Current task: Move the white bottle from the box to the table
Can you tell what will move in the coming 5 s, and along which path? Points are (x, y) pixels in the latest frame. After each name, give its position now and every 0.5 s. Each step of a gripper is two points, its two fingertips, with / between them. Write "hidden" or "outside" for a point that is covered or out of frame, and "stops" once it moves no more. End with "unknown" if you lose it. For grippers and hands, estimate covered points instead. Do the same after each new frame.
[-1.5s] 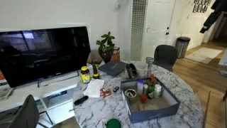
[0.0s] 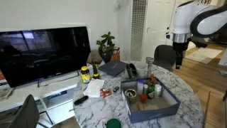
gripper: (177, 61)/(177, 69) (177, 66)/(179, 74) (177, 66)/(179, 74) (174, 66)/(177, 74) (167, 70)/(172, 76) (162, 75)/(164, 82) (159, 81)/(161, 89) (159, 81)/(162, 89) (157, 80)/(161, 89) (158, 85)/(160, 92) (156, 86)/(158, 91)

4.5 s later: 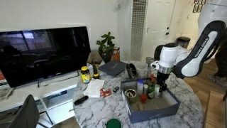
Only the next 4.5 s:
white bottle: (157, 91) (156, 90) (159, 79) (162, 73) (165, 67) (166, 63) (164, 69) (164, 71) (164, 73) (164, 74)
gripper: (158, 86)/(160, 92) (156, 86)/(158, 91) (161, 75)/(162, 79) (172, 48)/(170, 51) (173, 52)/(172, 54) (169, 59)/(167, 61) (166, 65)/(164, 67) (167, 70)/(164, 72) (167, 73)/(164, 75) (167, 67)/(163, 71)

